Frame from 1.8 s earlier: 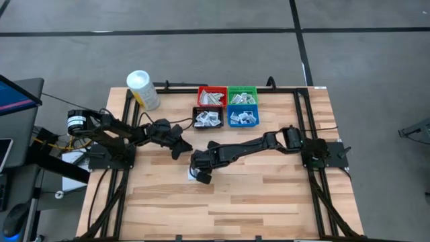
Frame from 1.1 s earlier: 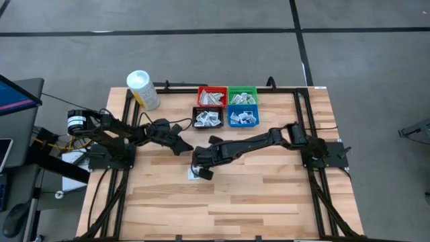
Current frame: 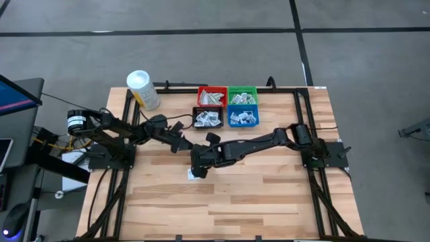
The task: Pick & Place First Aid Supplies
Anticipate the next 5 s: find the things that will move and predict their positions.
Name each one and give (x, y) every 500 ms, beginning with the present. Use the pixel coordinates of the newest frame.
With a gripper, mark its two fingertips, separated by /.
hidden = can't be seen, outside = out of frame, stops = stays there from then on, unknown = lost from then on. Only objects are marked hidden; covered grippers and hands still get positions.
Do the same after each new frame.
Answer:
white first aid packet: hidden hidden hidden hidden hidden (205, 123) (201, 114) stops
robot's left gripper: (196, 148)/(196, 149) (195, 151)/(195, 151) (196, 151)/(196, 152) (197, 150)/(197, 150) (200, 139)/(200, 139) (202, 123)/(202, 123) (197, 116)/(198, 117) (197, 119)/(199, 121) (194, 131)/(195, 133) (191, 143)/(192, 145) (194, 160)/(194, 162)
robot's right gripper: (198, 153)/(198, 152) (198, 152)/(198, 151) (197, 150)/(197, 150) (197, 151)/(198, 148) (201, 156)/(205, 148) (209, 154)/(213, 147) (209, 149)/(212, 142) (211, 147)/(214, 140) (218, 135)/(222, 128) (235, 138)/(237, 131) (252, 154)/(253, 148)

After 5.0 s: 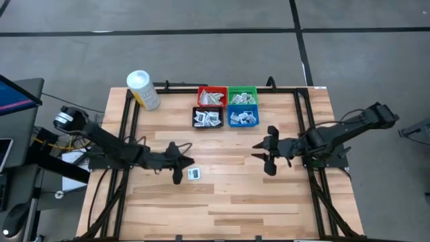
white first aid packet: (193, 173) (193, 173) (193, 173) (195, 173) (195, 173) (196, 172) (197, 171) (196, 173) (201, 141) (205, 133) (209, 125)
robot's left gripper: (194, 160)/(194, 162) (198, 169)/(199, 171) (194, 167)/(194, 169) (200, 172)/(200, 177) (201, 167)/(201, 175) (199, 167)/(200, 174) (199, 168)/(200, 172) (201, 169)/(201, 169) (205, 137)/(205, 137) (204, 105)/(204, 105) (211, 106)/(212, 107)
robot's right gripper: (252, 154)/(253, 148) (250, 161)/(251, 154) (251, 163)/(251, 156) (251, 163)/(251, 156) (251, 163)/(251, 156) (251, 163)/(251, 156) (251, 163)/(251, 156) (251, 163)/(251, 156) (250, 163)/(251, 156) (249, 159)/(250, 152) (249, 158)/(250, 151)

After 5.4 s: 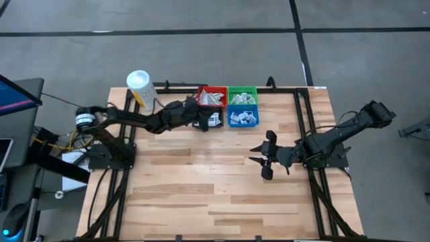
robot's left gripper: (213, 108)/(215, 110) (190, 116)/(191, 119) (176, 129)/(176, 132) (176, 134)/(176, 137) (176, 134)/(176, 137) (176, 135)/(176, 138) (176, 135)/(176, 138) (163, 125)/(163, 128) (155, 121)/(153, 124) (156, 122)/(155, 125) (167, 137)/(167, 141)
robot's right gripper: (249, 158)/(250, 151) (250, 159)/(251, 152) (250, 160)/(250, 153) (250, 161)/(251, 155) (281, 152)/(278, 145) (280, 155)/(278, 148) (275, 157)/(273, 150) stops

